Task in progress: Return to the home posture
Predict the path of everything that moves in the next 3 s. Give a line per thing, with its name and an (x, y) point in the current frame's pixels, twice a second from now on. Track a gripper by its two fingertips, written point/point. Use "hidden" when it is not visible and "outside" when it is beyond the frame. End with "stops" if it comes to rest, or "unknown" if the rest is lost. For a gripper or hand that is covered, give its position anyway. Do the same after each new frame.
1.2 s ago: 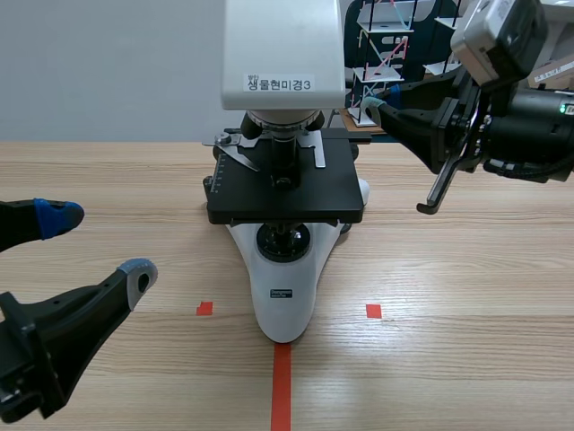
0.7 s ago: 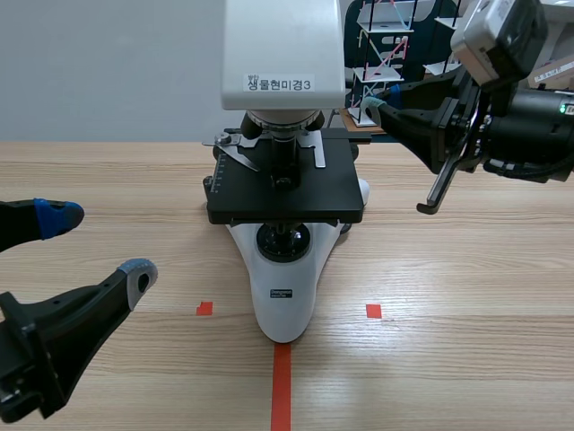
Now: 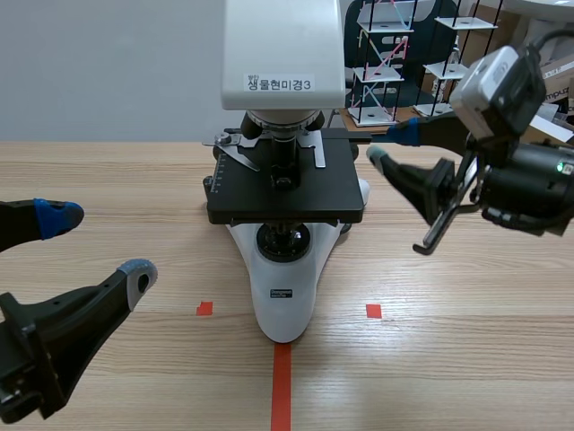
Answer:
right gripper: (389, 133)/(372, 153) (443, 137)/(367, 219) (490, 212)/(408, 290) stops

